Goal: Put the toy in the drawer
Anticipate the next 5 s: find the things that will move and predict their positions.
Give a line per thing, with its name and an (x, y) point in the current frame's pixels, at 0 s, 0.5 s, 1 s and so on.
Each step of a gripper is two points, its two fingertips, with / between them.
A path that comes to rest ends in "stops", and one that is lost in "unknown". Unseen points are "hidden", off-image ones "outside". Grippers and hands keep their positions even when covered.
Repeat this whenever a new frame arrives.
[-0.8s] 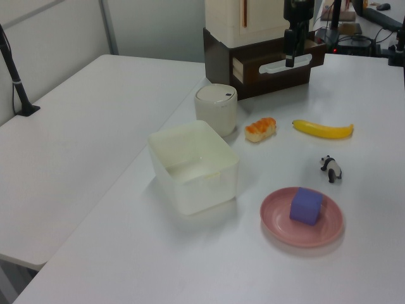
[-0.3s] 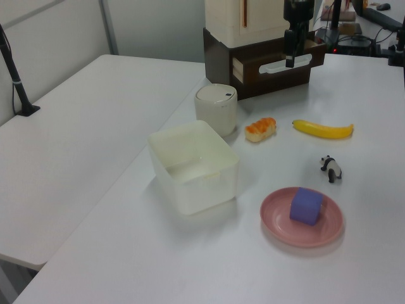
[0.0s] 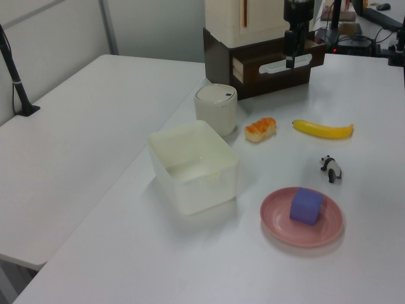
black and white toy panda: (331, 168) (331, 168) (331, 168) (331, 168) (325, 160) (302, 129) (282, 84) (271, 51) (266, 46) (268, 57) (267, 58)
gripper: (299, 55)/(290, 67) (311, 83)/(303, 96) (323, 123)/(311, 136) (338, 152)/(323, 168) (335, 161)/(329, 168) (305, 130)/(298, 136) (285, 81)/(280, 86) (271, 41)/(266, 46) (267, 38)/(263, 43) (270, 35)/(262, 44) (262, 40)/(252, 49)

